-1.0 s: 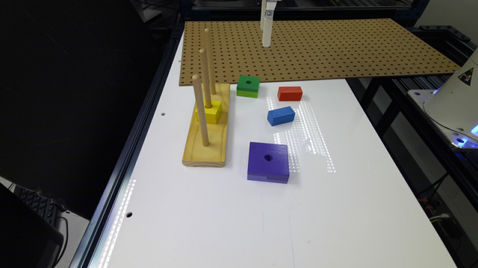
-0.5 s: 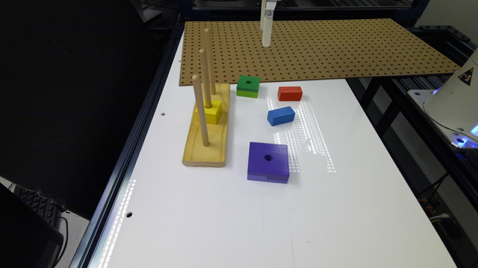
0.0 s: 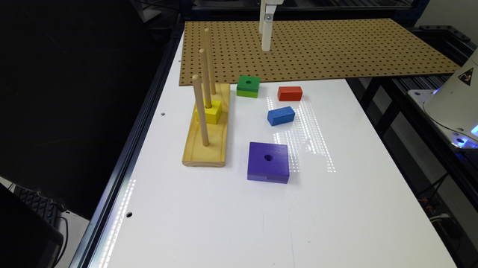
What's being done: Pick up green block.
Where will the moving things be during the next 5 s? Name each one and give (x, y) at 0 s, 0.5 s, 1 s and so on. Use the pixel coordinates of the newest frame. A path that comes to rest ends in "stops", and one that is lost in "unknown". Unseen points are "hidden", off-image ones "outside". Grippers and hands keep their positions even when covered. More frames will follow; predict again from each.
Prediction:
gripper: (265, 41) (263, 55) (260, 56) (256, 62) (253, 73) (262, 76) (270, 75) (269, 76) (263, 76) (261, 90) (258, 90)

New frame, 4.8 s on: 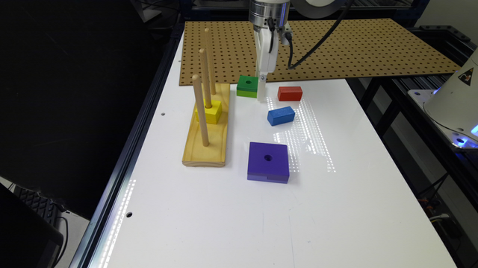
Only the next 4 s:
green square block: (249, 86) (249, 86) (249, 86) (249, 87) (249, 87) (250, 86) (252, 80) (258, 65) (264, 55)
gripper: (259, 90) (258, 90) (251, 89) (250, 90) (245, 89) (246, 88) (246, 86) (255, 75) (259, 57)

